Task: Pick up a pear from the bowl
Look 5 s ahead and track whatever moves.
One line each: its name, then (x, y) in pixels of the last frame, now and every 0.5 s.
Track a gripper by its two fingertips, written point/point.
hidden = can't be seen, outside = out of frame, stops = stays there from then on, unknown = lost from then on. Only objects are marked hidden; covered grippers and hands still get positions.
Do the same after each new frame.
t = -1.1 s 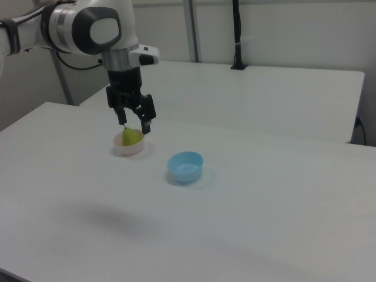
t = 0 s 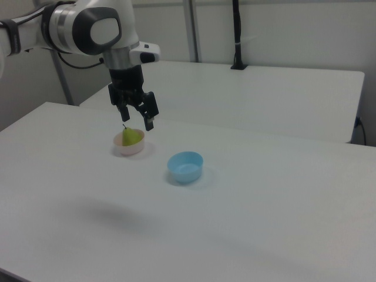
green pear: (132, 139) (132, 139) (132, 139) (132, 139) (132, 139) (131, 136) (130, 127) (129, 119) (134, 139) (141, 167) (143, 176)
gripper: (150, 129)/(128, 121) (149, 121)/(128, 114) (130, 121)/(112, 115) (131, 136)/(114, 130) (134, 141)/(118, 135) (138, 144)/(124, 140) (139, 144)/(126, 141) (137, 125)/(123, 121) (149, 139)/(133, 137) (151, 174)/(134, 171) (153, 181)/(131, 178)

